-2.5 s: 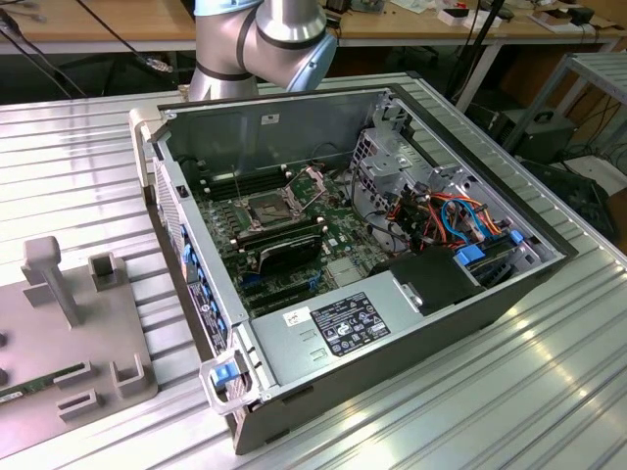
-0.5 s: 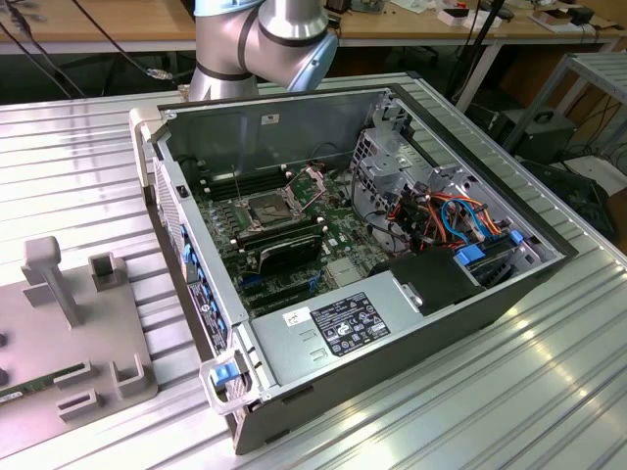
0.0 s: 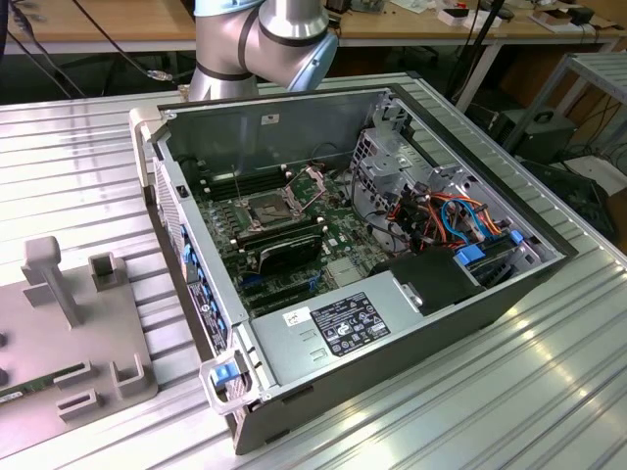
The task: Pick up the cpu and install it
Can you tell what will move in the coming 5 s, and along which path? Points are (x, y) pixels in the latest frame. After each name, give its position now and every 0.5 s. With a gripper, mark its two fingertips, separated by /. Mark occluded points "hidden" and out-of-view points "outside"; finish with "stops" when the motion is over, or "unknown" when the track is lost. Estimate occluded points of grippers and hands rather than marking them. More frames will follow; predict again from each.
gripper: outside outside outside outside outside outside outside stops

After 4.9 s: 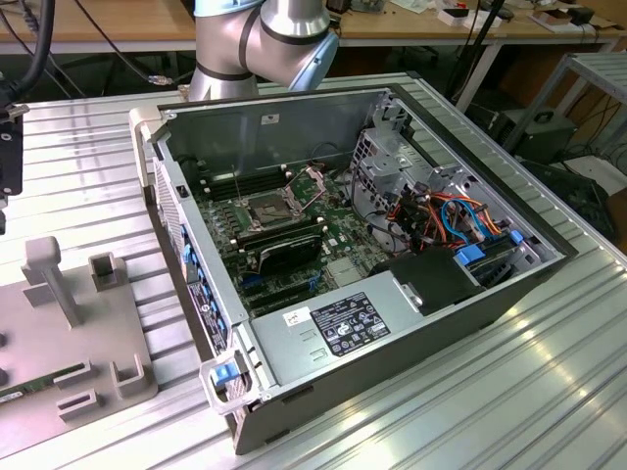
square silver CPU chip: hidden hidden hidden (0, 230) (0, 228) (1, 226) (4, 226) (8, 225) (10, 224) (13, 223) (21, 222)
gripper: (2, 235)/outside (7, 235)/outside (14, 233)/outside (22, 231)/outside (30, 230)/outside (41, 228)/outside (45, 227)/outside (48, 226)/outside (49, 226)/outside (51, 226)/outside (62, 223)/outside

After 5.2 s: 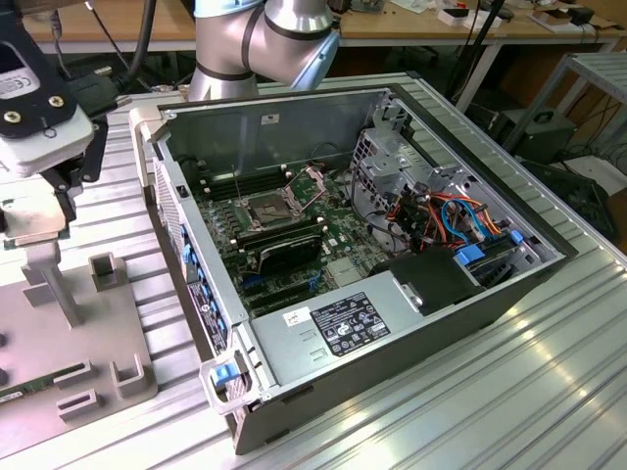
square silver CPU chip: (33, 219) (68, 213) (98, 207) (124, 202) (150, 197) (169, 193) (181, 191) (184, 190) (193, 188) (207, 186) (228, 182)
gripper: (71, 222)/(9, 232) (107, 214)/(50, 223) (130, 210)/(75, 218) (157, 204)/(105, 212) (182, 199)/(132, 207) (198, 196)/(151, 203) (209, 194)/(162, 201) (210, 194)/(164, 201) (215, 193)/(169, 200) (231, 190)/(187, 196) (253, 185)/(211, 192)

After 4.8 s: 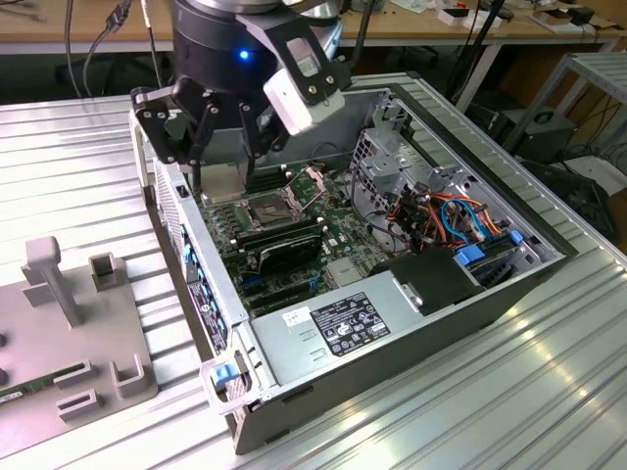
square silver CPU chip: (221, 183) (238, 180) (255, 177) (271, 174) (286, 171) (302, 168) (304, 167) stops
gripper: (246, 187)/(203, 193) (262, 184)/(221, 190) (278, 181)/(238, 187) (291, 178)/(253, 184) (303, 176)/(266, 181) (316, 173)/(280, 179) (319, 173)/(283, 178) stops

